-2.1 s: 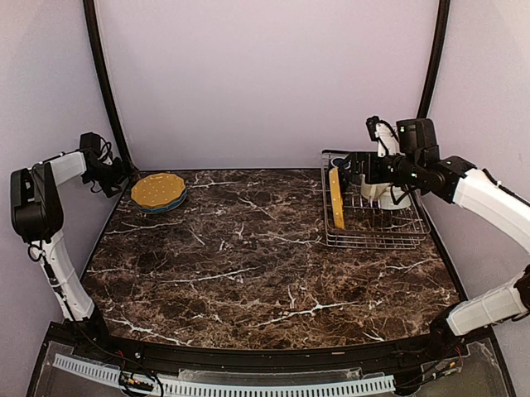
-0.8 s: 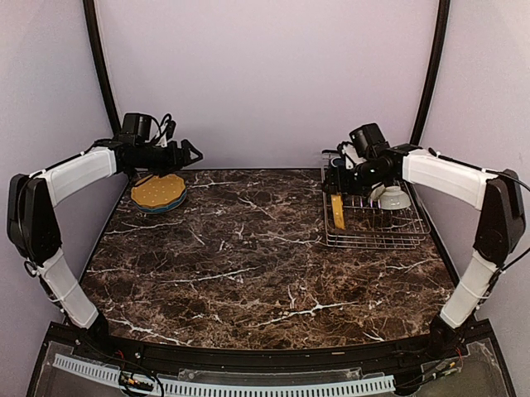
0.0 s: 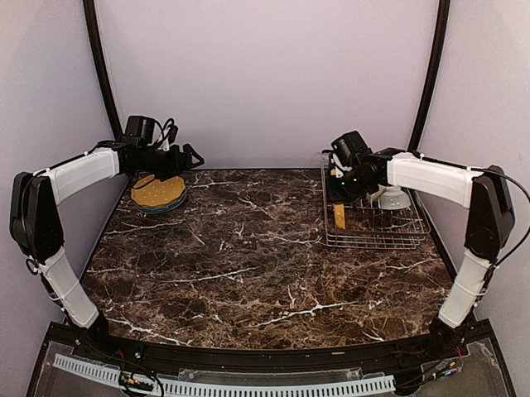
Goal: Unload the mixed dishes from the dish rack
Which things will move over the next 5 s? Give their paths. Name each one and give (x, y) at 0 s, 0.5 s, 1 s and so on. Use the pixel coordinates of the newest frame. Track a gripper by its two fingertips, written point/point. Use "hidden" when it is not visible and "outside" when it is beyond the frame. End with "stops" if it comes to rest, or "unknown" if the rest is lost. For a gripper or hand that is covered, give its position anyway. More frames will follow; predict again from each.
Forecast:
yellow dotted plate: (337, 198) (339, 198) (344, 182) (336, 158) (290, 175) (264, 181) (260, 189) (253, 195) (231, 187) (179, 171) (151, 168)
robot's left gripper: (183, 171)/(203, 162) (183, 171)/(203, 163) (184, 173)/(204, 164) (204, 174)/(216, 159) (218, 170)/(223, 151) (239, 191)/(246, 170) (245, 203)/(251, 192) (243, 209)/(246, 204) (227, 200)/(230, 196) (170, 182)/(172, 178) (137, 182)/(139, 177)
robot's right gripper: (330, 196)/(338, 195) (333, 195)/(340, 195) (338, 178)/(345, 178) (333, 161)/(339, 159) (288, 195)/(292, 189) (261, 209)/(265, 202) (260, 213)/(262, 206) (257, 221)/(261, 208) (254, 218)/(271, 185) (256, 208)/(278, 175) (258, 201)/(283, 170)

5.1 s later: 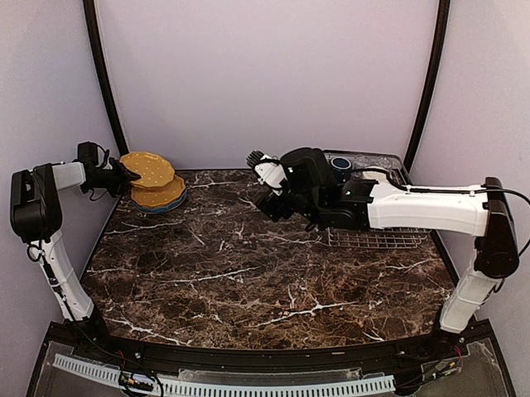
yellow dotted plate: (147, 169) (152, 175) (156, 180) (158, 183) stops
robot's left gripper: (137, 182)/(139, 177) (141, 190)/(143, 185) (147, 192)/(149, 187) (138, 195)/(148, 181) (130, 193)/(144, 179) (127, 186)/(142, 171) (137, 181)/(153, 166) (177, 171)/(195, 160) (190, 173)/(209, 164) stops
robot's right gripper: (261, 197)/(288, 167) (283, 177)/(315, 159) (313, 161)/(343, 158) (321, 163)/(350, 163) (331, 162)/(359, 165) (337, 167)/(364, 172) (347, 166)/(374, 174) (369, 178)/(395, 188) (383, 177)/(404, 197) (385, 182)/(397, 209) (396, 180)/(409, 207)

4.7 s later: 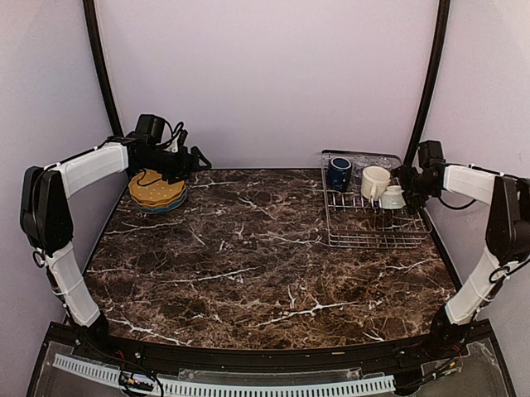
pale green bowl: (395, 198) (395, 198) (395, 198) (395, 198) (395, 197) (396, 190) (384, 164) (335, 160) (278, 182) hidden hidden
robot's left gripper: (192, 176)/(211, 166) (193, 176)/(211, 166) (193, 176)/(211, 166) (193, 176)/(211, 166) (194, 176)/(212, 167) (194, 176)/(212, 167) (196, 176)/(214, 166) (203, 177)/(218, 164) (204, 180)/(217, 166) stops
robot's right gripper: (392, 179)/(404, 206) (396, 181)/(407, 209) (396, 184)/(404, 209) (397, 189)/(404, 209) (399, 188)/(406, 207) (398, 176)/(410, 193) (382, 157)/(398, 164) (337, 158)/(354, 151) (265, 194)/(278, 175) (247, 226)/(252, 204) (242, 241)/(246, 214)

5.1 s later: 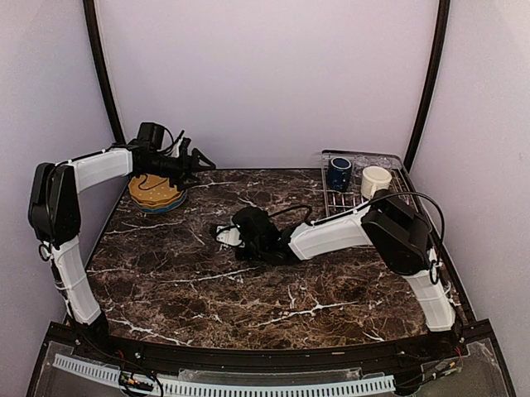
pale green bowl: hidden hidden (260, 240) (260, 237) hidden (244, 237) (244, 237) (244, 237) (244, 237) (244, 237) (226, 237)
robot's left gripper: (201, 182)/(214, 167) (203, 189)/(217, 174) (207, 195)/(222, 181) (207, 195)/(222, 182) (204, 193)/(220, 181) (205, 194)/(221, 182) (216, 203)/(236, 197) (225, 224)/(244, 226) (229, 229)/(238, 232) (230, 231)/(233, 232) (227, 229)/(228, 229)
robot's right gripper: (241, 244)/(247, 214) (240, 242)/(252, 210) (244, 223)/(268, 210) (243, 241)/(254, 239) (239, 247)/(241, 246) (233, 250)/(253, 232) (278, 190)/(308, 184) (287, 189)/(317, 185) (285, 190)/(314, 187) stops

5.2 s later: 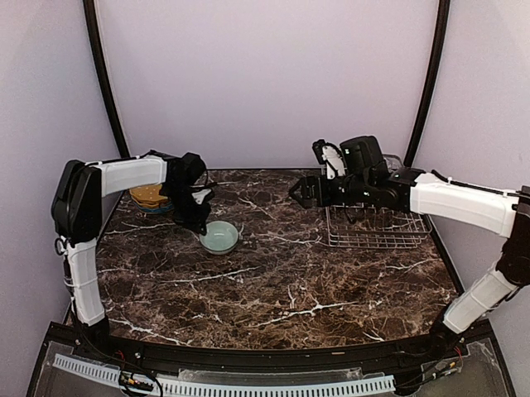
pale green bowl: (219, 237) (132, 224) (137, 232) stops
robot's left gripper: (203, 233)/(204, 233) (118, 230)/(119, 229) (124, 238)/(125, 237) (112, 233)/(126, 225) (149, 191)/(175, 183) (190, 170)/(216, 165) (186, 171)/(212, 167) (181, 170)/(203, 163) (190, 177)/(209, 170) stops
robot's right gripper: (291, 192)/(319, 188) (303, 199)/(330, 195) (310, 192)/(337, 188) (309, 193)/(337, 189) (306, 191)/(334, 188) (308, 183)/(336, 183) (319, 169)/(348, 173) (349, 172)/(377, 180) (364, 186)/(385, 193) (368, 190)/(381, 194) (373, 194)/(378, 195)

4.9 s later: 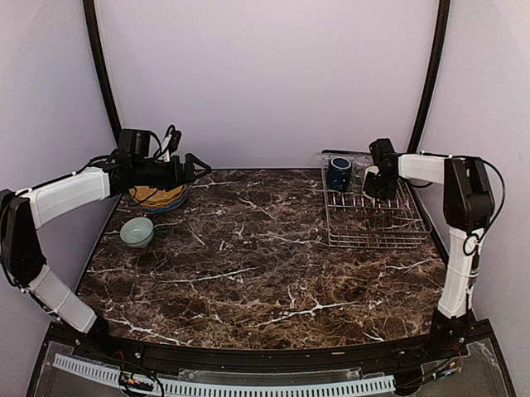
cream mug: (377, 183) (377, 182) (377, 182) (377, 179) (377, 163) (352, 146) (283, 150) (250, 166) (239, 178) (231, 190) (220, 199)
robot's left gripper: (191, 178)/(210, 170) (191, 178)/(210, 170) (193, 181)/(212, 173) (194, 183)/(213, 174) (195, 185)/(213, 175) (210, 180)/(220, 168) (233, 179)/(231, 165) (233, 172)/(228, 160) (231, 168)/(228, 164) (230, 170)/(229, 169) (216, 193)/(217, 192)
robot's right gripper: (373, 194)/(378, 195) (372, 193)/(380, 195) (373, 189)/(380, 191) (375, 187)/(378, 188) (380, 171)/(384, 173) (357, 158)/(360, 160) (287, 164)/(289, 165) (258, 184)/(260, 187) (244, 188)/(246, 190) (244, 187)/(252, 195) (265, 184)/(282, 191)

